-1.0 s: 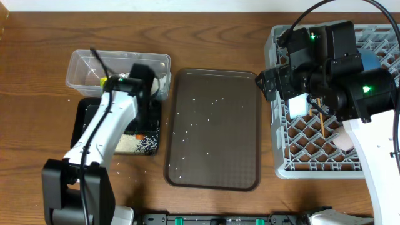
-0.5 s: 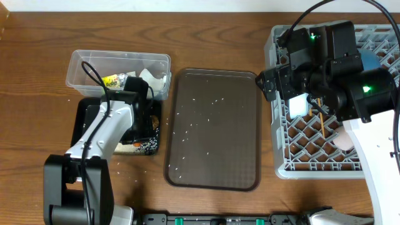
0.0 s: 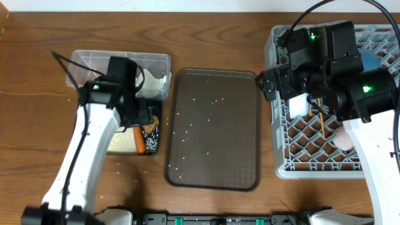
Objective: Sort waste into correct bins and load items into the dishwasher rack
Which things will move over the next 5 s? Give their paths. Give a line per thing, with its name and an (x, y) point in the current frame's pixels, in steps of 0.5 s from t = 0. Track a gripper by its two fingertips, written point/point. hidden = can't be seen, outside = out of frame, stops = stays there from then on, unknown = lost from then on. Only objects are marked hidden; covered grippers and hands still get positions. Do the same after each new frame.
robot's left gripper: (122, 120)/(147, 116) (126, 113)/(159, 109) (96, 110)/(136, 109) (96, 112)/(135, 111) (110, 131)/(143, 131) (111, 129)/(144, 129) stops
robot's right gripper: (258, 80)/(292, 68) (258, 80)/(292, 68) (258, 80)/(292, 68) (258, 80)/(292, 68) (258, 80)/(292, 68) (258, 81)/(292, 68) (258, 80)/(292, 68) (265, 68)/(302, 52) (274, 106)/(310, 91) (278, 136)/(314, 124) (274, 138)/(308, 127)

